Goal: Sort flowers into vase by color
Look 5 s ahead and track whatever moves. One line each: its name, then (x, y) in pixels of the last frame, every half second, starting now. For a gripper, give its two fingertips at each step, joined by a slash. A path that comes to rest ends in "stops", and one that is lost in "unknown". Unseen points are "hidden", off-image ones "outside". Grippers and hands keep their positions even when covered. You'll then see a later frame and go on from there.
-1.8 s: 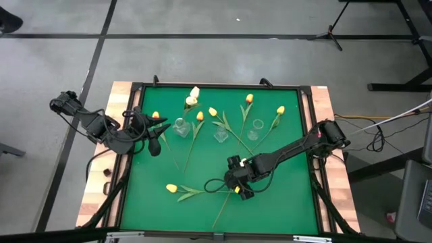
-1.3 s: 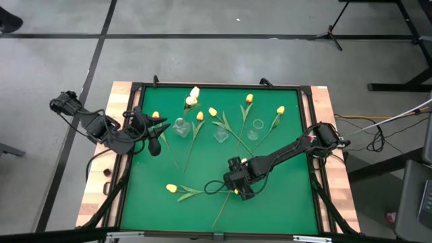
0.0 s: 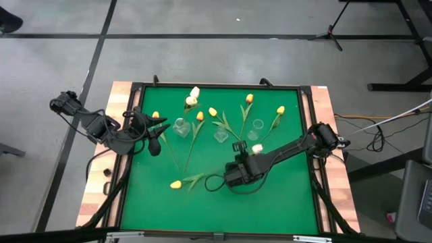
white tulip: (241, 170) (240, 159) (239, 149) (235, 138) (229, 128) (219, 118) (210, 109) (206, 104) (205, 96) (198, 97) (198, 97)
yellow tulip: (200, 179) (201, 172) (202, 166) stops
robot's right gripper: (239, 157)/(239, 157) (241, 139)/(241, 138) (242, 140)/(242, 140) (238, 126)/(238, 126) (230, 121)/(230, 121) (223, 110)/(223, 110) (213, 104)/(212, 104) (211, 95)/(211, 94) (209, 93)/(209, 93) (202, 93)/(202, 93) (202, 93)/(202, 92)

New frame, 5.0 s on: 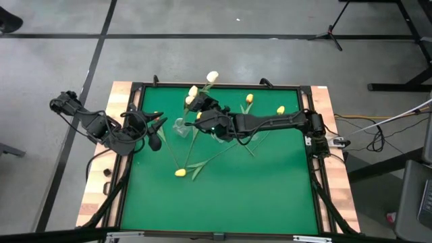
white tulip: (198, 97) (200, 94) (199, 93) (199, 93) (198, 92) (200, 90) (203, 85) (210, 75) (210, 70) (200, 83) (196, 87)
robot's left gripper: (164, 113)/(167, 118) (163, 113)/(167, 117) (163, 113)/(167, 117) (163, 112)/(166, 117) (163, 112)/(166, 117) (162, 111)/(166, 115) (157, 101)/(161, 105) (163, 107)/(166, 111) (175, 111)/(177, 116) (157, 95)/(159, 100) (174, 110)/(175, 114)
robot's right gripper: (202, 93)/(202, 92) (204, 89)/(204, 89) (201, 92)/(201, 91) (204, 87)/(203, 87) (202, 88)/(202, 88) (205, 83)/(205, 83) (207, 85)/(207, 85) (217, 68)/(217, 68) (216, 63)/(216, 63) (203, 80)/(203, 80) (193, 91)/(193, 91)

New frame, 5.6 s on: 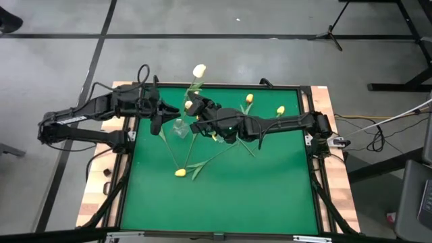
white tulip: (190, 92) (188, 99) (186, 103) (186, 106) (186, 108) (186, 99) (175, 91) (158, 87) (156, 89) (160, 94) (165, 100)
robot's left gripper: (180, 112)/(180, 116) (182, 113)/(182, 117) (182, 114)/(182, 116) (184, 112)/(184, 112) (184, 110)/(184, 110) (184, 109)/(184, 109) (171, 94)/(171, 94) (165, 96)/(165, 96) (168, 101)/(168, 101) (171, 104)/(171, 104) (173, 106)/(173, 106)
robot's right gripper: (190, 93)/(190, 93) (189, 98)/(189, 98) (186, 101)/(186, 101) (186, 102)/(186, 102) (186, 102)/(186, 102) (187, 103)/(185, 102) (200, 100)/(199, 96) (212, 119)/(214, 111) (221, 174)/(218, 168) (219, 179)/(216, 173) (219, 179)/(215, 173)

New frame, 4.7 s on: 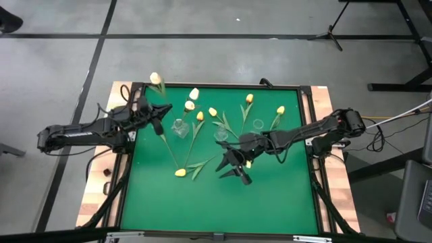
white tulip: (162, 97) (167, 102) (171, 107) (176, 112) (180, 113) stops
robot's left gripper: (172, 106)/(172, 106) (175, 108)/(175, 108) (179, 112)/(179, 112) (177, 115)/(178, 117) (175, 117)/(178, 121) (176, 122)/(178, 126) (176, 147)/(177, 150) (165, 143)/(168, 144) (163, 139)/(167, 141) (165, 143)/(168, 146) (173, 145)/(174, 150)
robot's right gripper: (219, 179)/(216, 173) (219, 179)/(215, 173) (219, 179)/(216, 173) (219, 179)/(216, 173) (219, 179)/(216, 173) (220, 172)/(218, 166) (219, 168)/(218, 163) stops

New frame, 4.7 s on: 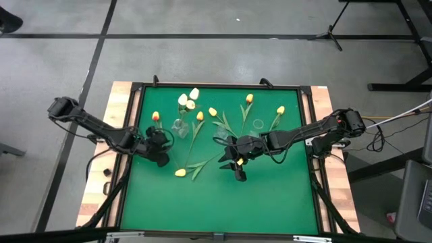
robot's left gripper: (170, 142)/(172, 146) (173, 150)/(173, 155) (175, 154)/(174, 159) (174, 156)/(173, 161) (176, 160)/(176, 160) (188, 165)/(188, 165) (182, 151)/(182, 152) (183, 150)/(185, 152) (182, 153)/(184, 154) (183, 157)/(184, 158) (182, 160)/(183, 162)

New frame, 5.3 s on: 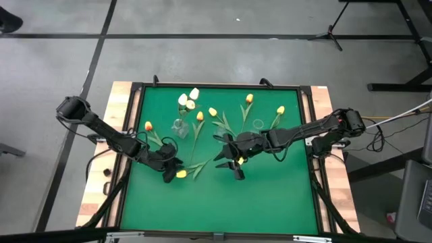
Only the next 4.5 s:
robot's left gripper: (183, 163)/(184, 168) (186, 161)/(187, 168) (186, 161)/(187, 168) (187, 153)/(187, 162) (179, 153)/(184, 158) (173, 154)/(179, 157) (176, 148)/(181, 144) (169, 144)/(175, 141) (167, 141)/(174, 144) (170, 141)/(177, 143)
robot's right gripper: (215, 168)/(214, 162) (219, 173)/(217, 167) (220, 173)/(218, 167) (222, 173)/(220, 167) (225, 174)/(224, 168) stops

